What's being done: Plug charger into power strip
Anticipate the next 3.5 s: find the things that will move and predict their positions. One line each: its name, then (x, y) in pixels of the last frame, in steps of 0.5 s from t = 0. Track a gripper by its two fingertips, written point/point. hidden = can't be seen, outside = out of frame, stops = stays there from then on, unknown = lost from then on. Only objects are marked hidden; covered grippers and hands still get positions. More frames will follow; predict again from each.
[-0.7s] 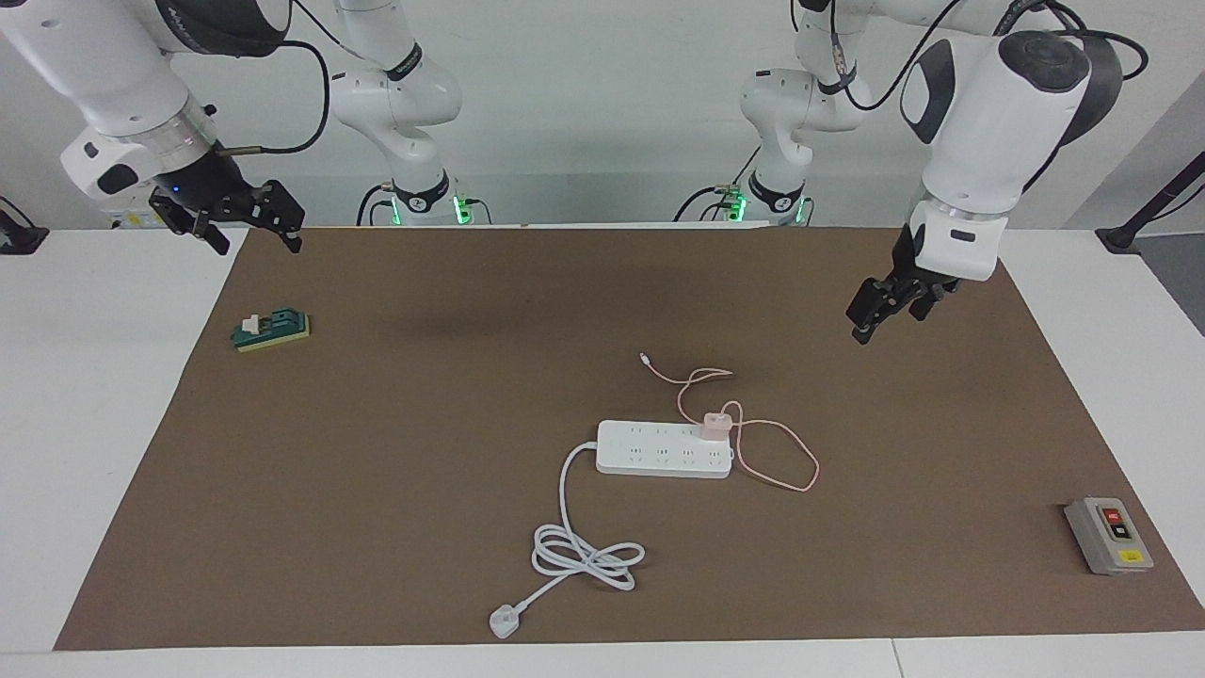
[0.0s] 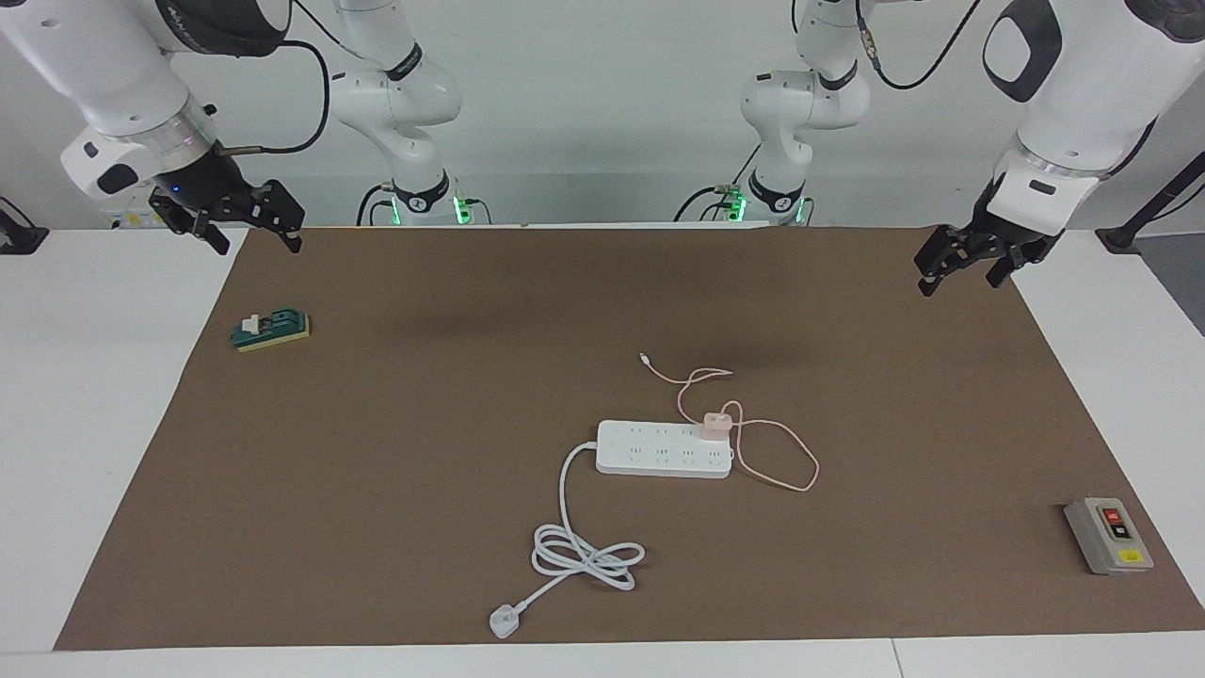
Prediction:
robot's left gripper: (928, 290)/(990, 281) (973, 260)/(1035, 252) (983, 262)/(1043, 254) (943, 249)/(1004, 245) (912, 257)/(974, 255) stops

